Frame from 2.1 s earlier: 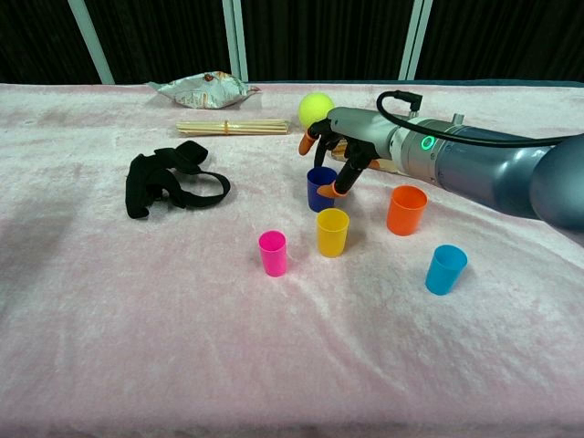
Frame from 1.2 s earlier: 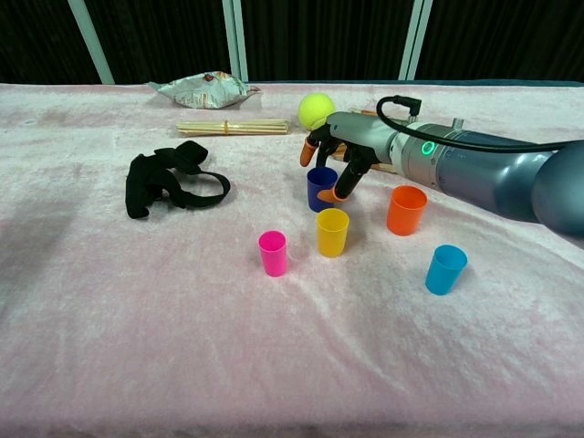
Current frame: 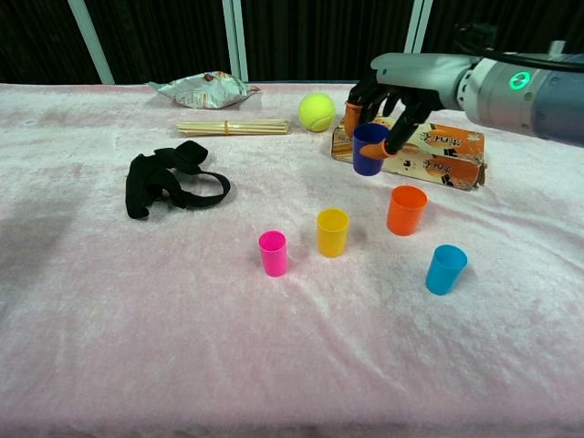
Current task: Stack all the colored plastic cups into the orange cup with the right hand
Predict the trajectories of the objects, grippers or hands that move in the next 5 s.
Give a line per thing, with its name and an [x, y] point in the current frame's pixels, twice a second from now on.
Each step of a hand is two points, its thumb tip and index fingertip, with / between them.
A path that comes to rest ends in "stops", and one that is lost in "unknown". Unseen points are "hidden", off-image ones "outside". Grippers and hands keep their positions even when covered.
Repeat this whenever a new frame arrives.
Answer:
dark blue plastic cup: [370, 149] [399, 166] [412, 179] [411, 191] [407, 206] hidden hidden [407, 206] stops
yellow plastic cup: [332, 232] [332, 232] [332, 232] [332, 232] [332, 232] [332, 232] [332, 231] [327, 218] [362, 176] [400, 163] [410, 175]
right robot hand: [362, 151]/[350, 135] [392, 169]/[378, 152] [408, 185]/[389, 165] [408, 201]/[377, 161] [375, 214]/[338, 154] [350, 234]/[318, 185] [336, 241]/[311, 207] [327, 220]/[310, 203] [363, 176]/[345, 160] [401, 163]/[383, 147] [412, 175]/[394, 159]

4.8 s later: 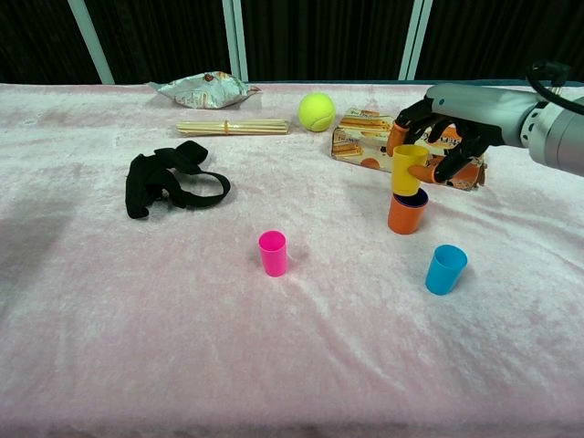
yellow plastic cup: [408, 170] [412, 181] [409, 201] [409, 205] stops
light blue plastic cup: [445, 269] [445, 269] [445, 269] [445, 269] [445, 269] [447, 271] [449, 266] [444, 179] [421, 152] [422, 167] [421, 182]
right robot hand: [410, 170]/[391, 153] [414, 181]/[396, 165] [430, 191]/[400, 130] [461, 236]/[421, 171] [455, 282]/[415, 222] [452, 286]/[423, 248] [450, 274]/[430, 251] [445, 185]/[426, 166] [420, 156]/[403, 140] [422, 170]/[405, 155] [421, 188]/[404, 174]

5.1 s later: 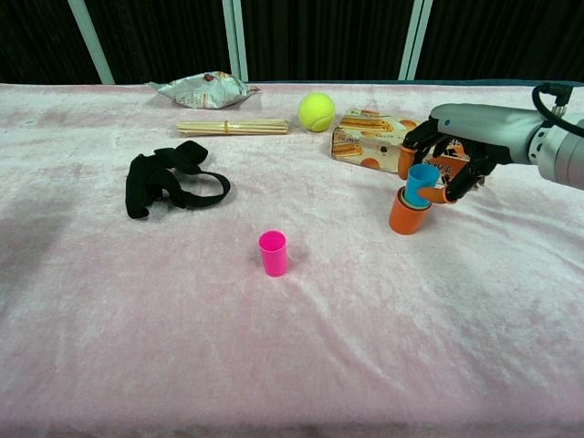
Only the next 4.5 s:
light blue plastic cup: [421, 185] [410, 203] [410, 203] hidden [410, 203] [410, 203] [410, 203] [410, 203] [411, 205] [414, 207]
pink plastic cup: [273, 253] [273, 253] [273, 253] [273, 253] [273, 253] [272, 258] [292, 223] [381, 175] [418, 178] [421, 186]
right robot hand: [420, 192]/[403, 177] [407, 193]/[370, 136] [318, 233]/[276, 174] [290, 256]/[254, 202] [280, 265]/[254, 228] [276, 269]/[262, 242] [297, 232]/[284, 207] [387, 182]/[372, 161] [424, 185]/[410, 165] [427, 194]/[412, 174]

